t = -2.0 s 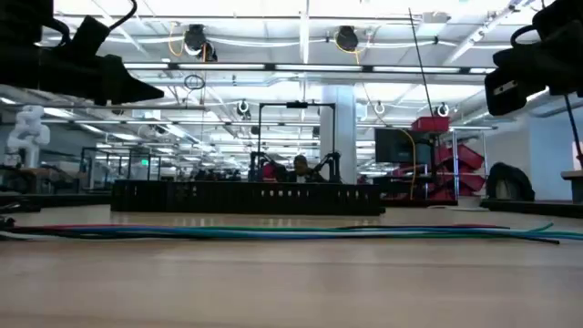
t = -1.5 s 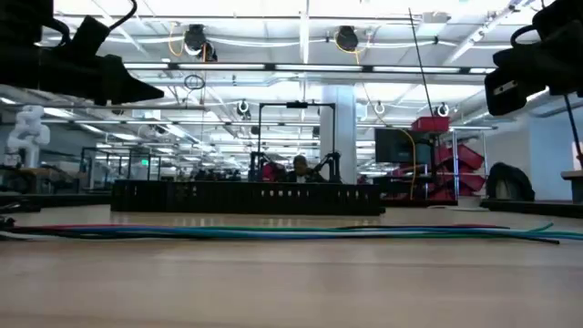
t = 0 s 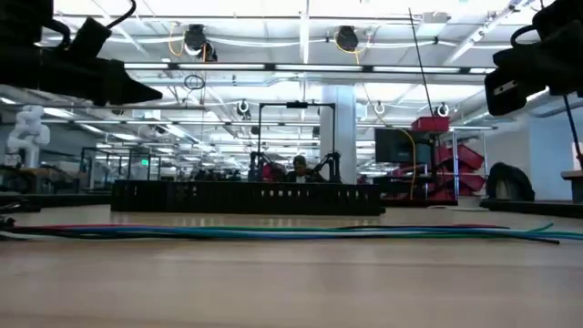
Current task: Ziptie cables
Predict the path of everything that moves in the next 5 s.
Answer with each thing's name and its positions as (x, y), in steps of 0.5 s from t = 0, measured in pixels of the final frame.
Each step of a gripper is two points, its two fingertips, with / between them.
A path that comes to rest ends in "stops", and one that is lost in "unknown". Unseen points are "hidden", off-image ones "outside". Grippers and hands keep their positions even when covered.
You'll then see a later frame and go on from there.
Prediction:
left gripper: (162, 96)/(160, 94) (162, 93)/(160, 91) (162, 89)/(161, 87) (163, 85)/(161, 83) (164, 88)/(162, 87) (165, 105)/(163, 103) (159, 121)/(161, 118) (126, 140)/(144, 132) (93, 158)/(128, 145) (58, 182)/(90, 169) (27, 214)/(36, 207)
right gripper: (492, 111)/(495, 58) (492, 111)/(495, 58) (492, 91)/(500, 41) (492, 67)/(506, 19) (492, 60)/(507, 10) (492, 81)/(499, 20) (481, 96)/(481, 30) (428, 82)/(427, 40) (375, 68)/(374, 49) (336, 85)/(334, 79) (325, 135)/(320, 129)

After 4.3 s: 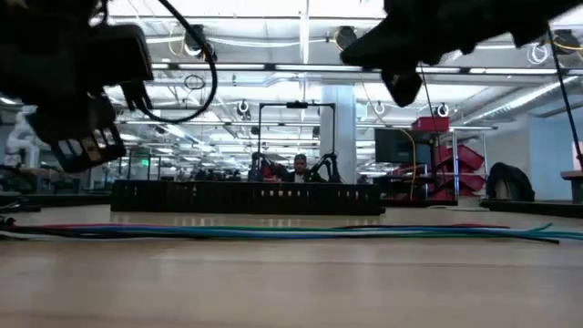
multicolored cable bundle: (282, 232) (282, 232) (284, 232) (299, 230) (299, 230) (299, 230) (300, 230) (306, 229) (330, 223) (328, 223) (320, 224)
left gripper: (73, 169)/(118, 153) (35, 201)/(47, 193) (25, 233)/(47, 226) (146, 220)/(155, 217) (173, 191)/(180, 189) (121, 212)/(139, 208) (81, 228)/(103, 224) (94, 228)/(103, 225) (143, 206)/(151, 204) (142, 213)/(149, 210) (133, 220)/(140, 217)
right gripper: (343, 60)/(342, 55) (326, 122)/(322, 116) (331, 138)/(326, 131) (337, 124)/(332, 117) (358, 114)/(353, 109) (364, 119)/(360, 115) (366, 122)/(362, 116) (361, 115)/(356, 106) (369, 124)/(363, 118) (356, 122)/(349, 114) (312, 156)/(304, 145)

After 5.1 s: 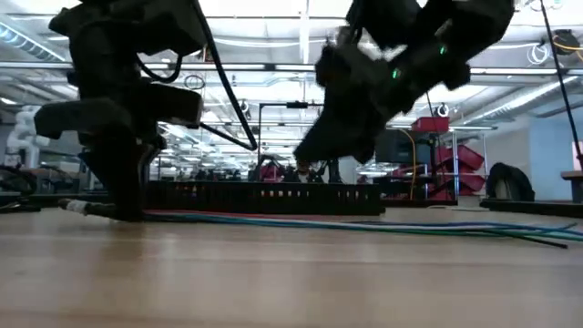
multicolored cable bundle: (319, 224) (345, 214) (351, 215) (351, 219) (351, 223) stops
black zip tie: (18, 210) (18, 210) (18, 210) (18, 210) (18, 210) (18, 210) (18, 210) (18, 210) (18, 210) (27, 210) (32, 209)
black zip tie: (16, 211) (16, 211) (16, 211) (16, 211) (16, 211) (16, 211) (16, 211) (16, 211) (16, 211) (25, 211) (31, 211)
left gripper: (132, 220)/(139, 218) (174, 177)/(180, 174) (137, 179)/(145, 176) (81, 191)/(90, 188) (24, 203)/(35, 201) (16, 212)/(25, 210) (18, 216)/(25, 214) outside outside outside outside
right gripper: (302, 165)/(294, 153) (287, 128)/(283, 111) (293, 124)/(289, 109) (305, 128)/(300, 116) (317, 133)/(311, 123) (322, 136)/(316, 126) (321, 127)/(314, 116) (328, 115)/(321, 106) (344, 107)/(336, 101) (345, 107)/(337, 100) (357, 114)/(351, 108)

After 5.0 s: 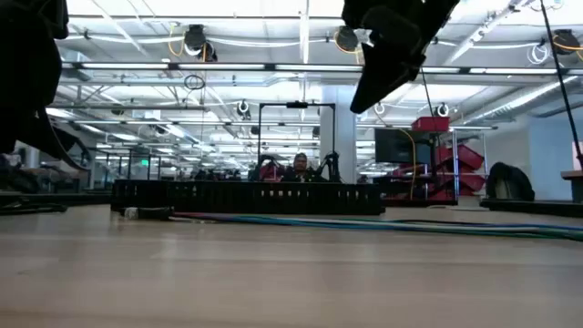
black zip tie: (32, 209) (23, 208) (22, 204) (53, 182) (89, 145) (76, 176) (56, 216) stops
black zip tie: (31, 211) (22, 210) (19, 208) (42, 205) (58, 214) stops
left gripper: outside outside (11, 207)/(20, 205) (51, 185)/(59, 182) (98, 145)/(105, 143) (89, 163)/(96, 160) (106, 175)/(114, 172) (134, 182)/(143, 179) (119, 215)/(133, 212) stops
right gripper: (357, 114)/(351, 108) (356, 116)/(350, 111) (355, 126)/(350, 121) (348, 153)/(343, 148) (318, 131)/(311, 124) (323, 137)/(315, 130) (327, 142)/(319, 134) (335, 151)/(327, 142) (347, 163)/(339, 154) stops

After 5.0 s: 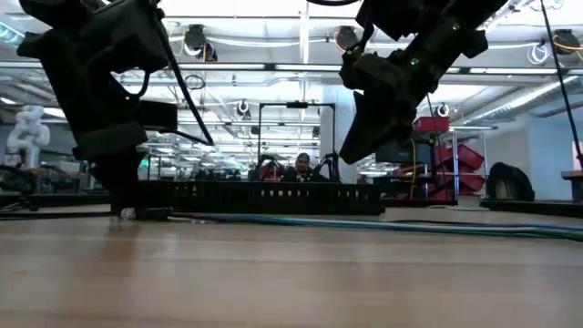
black zip tie: (56, 216) (59, 215) (61, 214) (64, 213) (64, 213) (64, 213) (64, 213) (64, 213) (64, 213) (64, 213) (84, 200)
left gripper: (118, 217)/(132, 214) (118, 217)/(133, 214) (118, 217)/(134, 215) (118, 217)/(135, 215) (118, 217)/(137, 215) (119, 217)/(140, 215) (122, 217)/(143, 214) (128, 217)/(147, 214) (147, 216)/(154, 214) (151, 216)/(158, 214) (169, 192)/(176, 190)
right gripper: (348, 164)/(340, 155) (344, 161)/(336, 151) (340, 157)/(333, 148) (336, 154)/(330, 144) (340, 154)/(334, 142) (341, 154)/(335, 142) (340, 153)/(333, 143) (339, 153)/(332, 144) (340, 153)/(333, 145) (340, 152)/(333, 145) (346, 125)/(341, 118)

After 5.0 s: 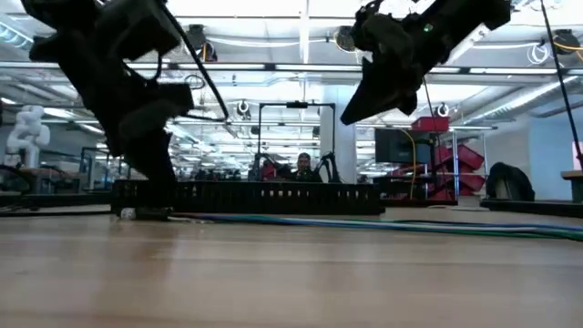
black zip tie: (84, 200) (100, 157) (116, 118) (124, 102) (134, 114) (155, 132) (154, 120) (154, 97) (175, 109) (192, 117) (189, 106)
left gripper: (169, 192)/(176, 190) (197, 132)/(202, 129) (222, 74)/(226, 70) (237, 33)/(241, 28) (242, 33)/(246, 28) (259, 41)/(262, 36) (249, 33)/(253, 27) (241, 10)/(244, 5) (253, 24)/(256, 18) (266, 32)/(269, 26) (269, 28)/(273, 22)
right gripper: (346, 125)/(341, 118) (314, 87)/(310, 81) (280, 53)/(276, 46) (252, 41)/(250, 32) (287, 62)/(286, 54) (295, 66)/(296, 52) (292, 90)/(293, 75) (290, 99)/(290, 84) (275, 95)/(274, 80) (257, 61)/(256, 44) (251, 61)/(249, 46)

